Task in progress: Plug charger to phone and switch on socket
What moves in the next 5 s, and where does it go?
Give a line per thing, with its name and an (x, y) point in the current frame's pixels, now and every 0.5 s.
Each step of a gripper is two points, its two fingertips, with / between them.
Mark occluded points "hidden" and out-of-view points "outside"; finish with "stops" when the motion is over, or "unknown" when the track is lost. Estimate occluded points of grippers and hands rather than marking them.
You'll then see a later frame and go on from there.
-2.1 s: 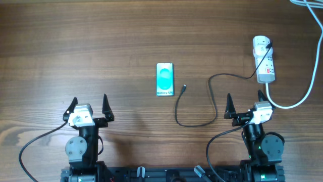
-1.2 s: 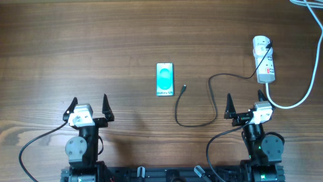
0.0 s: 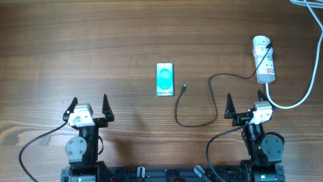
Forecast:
robot's left gripper: (77, 98)/(104, 96) (78, 98)/(106, 96) (91, 88)/(120, 97) (79, 80)/(111, 90) (109, 64)/(129, 66) (142, 68)/(169, 66) (152, 78)/(177, 75) (153, 73)/(177, 71) (155, 77)/(177, 77) stops

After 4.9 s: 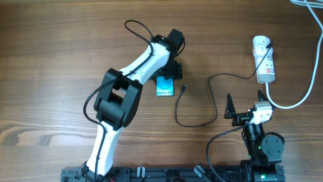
blue-screen smartphone: (165, 79) (165, 79) (165, 79) (164, 79) (166, 80) (165, 66) (167, 51) (165, 46) stops
robot's left gripper: (153, 78)/(175, 78) (154, 80)/(176, 79) (155, 80)/(174, 80) (157, 80)/(173, 80) (159, 81)/(175, 78) (162, 70)/(173, 58) (167, 56)/(170, 38) (163, 53)/(165, 35) stops

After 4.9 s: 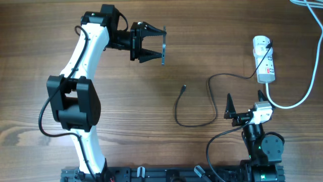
robot's right gripper: (229, 94)/(258, 91) (229, 94)/(258, 91) (229, 94)/(258, 91) (229, 94)/(258, 91) (225, 96)/(253, 90) (217, 113)/(225, 96) (214, 93)/(229, 82) (196, 72)/(204, 65) (170, 73)/(195, 68) (153, 67)/(180, 59) (153, 55)/(173, 51)

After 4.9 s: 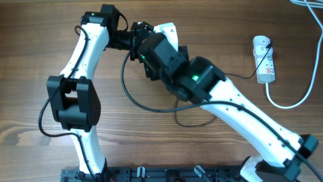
robot's left gripper: (163, 53)/(165, 35) (163, 53)/(165, 35) (163, 53)/(165, 35) (163, 53)/(165, 35) (163, 52)/(164, 34) (163, 56)/(164, 29) (163, 57)/(164, 29) (163, 55)/(164, 32) (163, 51)/(164, 36) (162, 42)/(162, 42) (163, 44)/(163, 43)
robot's right gripper: (151, 57)/(174, 52) (158, 50)/(171, 49) (162, 49)/(167, 49) (162, 48)/(166, 48) (164, 47)/(165, 47) (163, 45)/(164, 45) (166, 43)/(167, 43) (170, 47)/(170, 47) (169, 46)/(169, 47) (169, 46)/(169, 47) (169, 39)/(172, 56)

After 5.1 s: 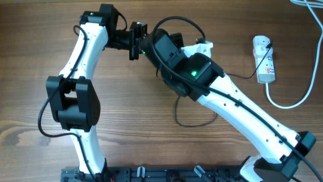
blue-screen smartphone: hidden (162, 50) (142, 58) (127, 68) stops
robot's left gripper: (163, 44)/(163, 44) (162, 48)/(162, 48) (140, 60)/(141, 59) (124, 67)/(124, 66) stops
robot's right gripper: (169, 37)/(175, 56) (179, 40)/(203, 57) (196, 62)/(221, 71) (183, 75)/(204, 83) (176, 83)/(196, 89) (177, 90)/(191, 94) (178, 92)/(187, 95) (181, 93)/(185, 95) (181, 93)/(185, 95) (182, 93)/(184, 94) (181, 93)/(181, 93)

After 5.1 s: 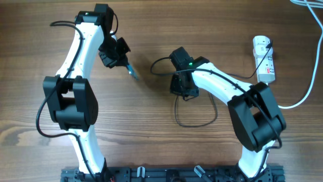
blue-screen smartphone: (129, 67) (145, 46) (156, 42) (162, 45) stops
black charging cable: (212, 95) (207, 93) (205, 92) (203, 88) (203, 86) stops
robot's left gripper: (127, 65)/(128, 65) (144, 46)/(144, 46) (154, 45)/(154, 44) (160, 47)/(160, 47) stops
robot's right gripper: (179, 93)/(179, 93) (169, 90)/(169, 90) (163, 91)/(164, 91) (162, 83)/(162, 83) (164, 79)/(164, 79) stops

